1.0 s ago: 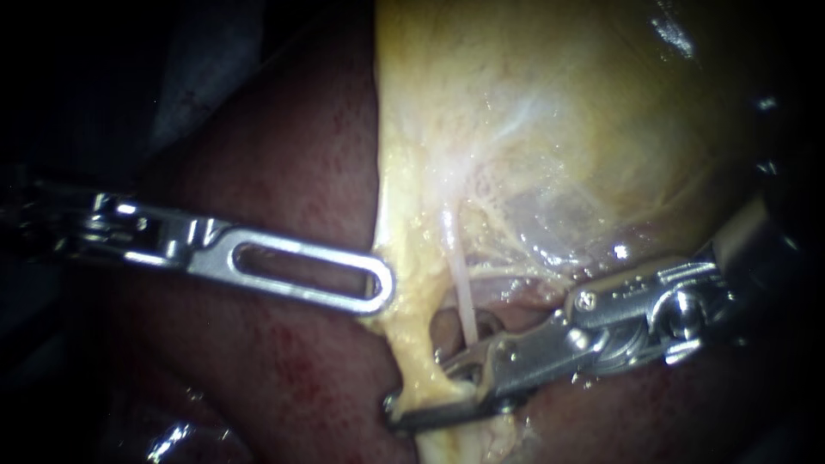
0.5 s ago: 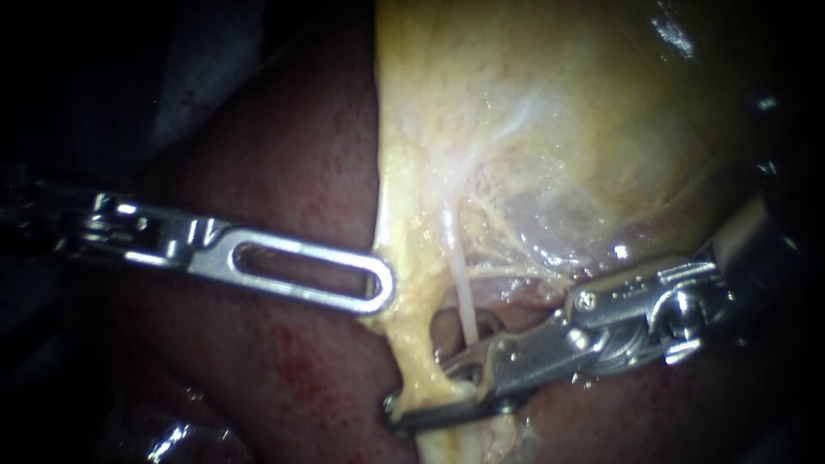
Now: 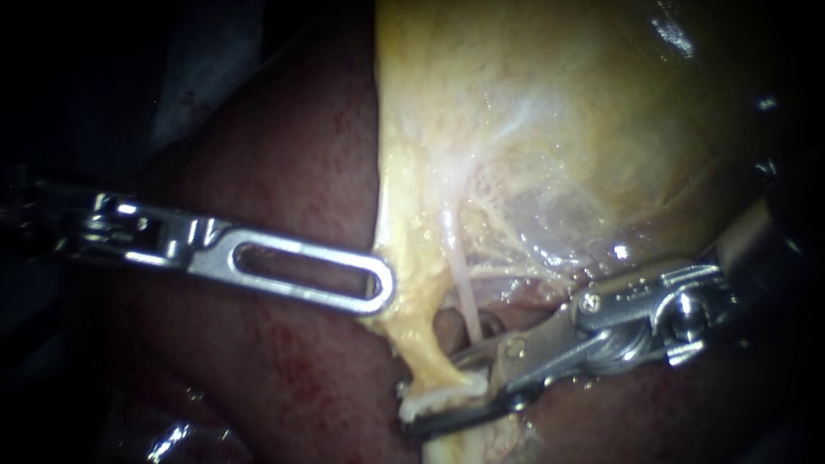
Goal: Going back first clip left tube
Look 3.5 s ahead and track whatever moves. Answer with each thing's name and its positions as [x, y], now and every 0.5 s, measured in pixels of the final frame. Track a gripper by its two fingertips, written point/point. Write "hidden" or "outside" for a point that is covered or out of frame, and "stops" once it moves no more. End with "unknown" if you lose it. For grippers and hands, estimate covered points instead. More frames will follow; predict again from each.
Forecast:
thick yellowish tissue tube: [423, 356] [427, 354] [417, 355] [411, 357] [411, 356] [419, 353] [435, 357] [445, 360]
left gripper: [392, 290]/[384, 286] [392, 290]/[384, 286] [392, 290]/[384, 286] [391, 289]/[383, 285] [393, 282]/[385, 280] [404, 275]/[394, 273] [427, 279]/[418, 278] [441, 282]/[432, 281]
right gripper: [401, 389]/[409, 434] [413, 355]/[418, 434] [428, 335]/[429, 419] [491, 308]/[501, 393] [523, 269]/[541, 352] [530, 267]/[547, 349] stops

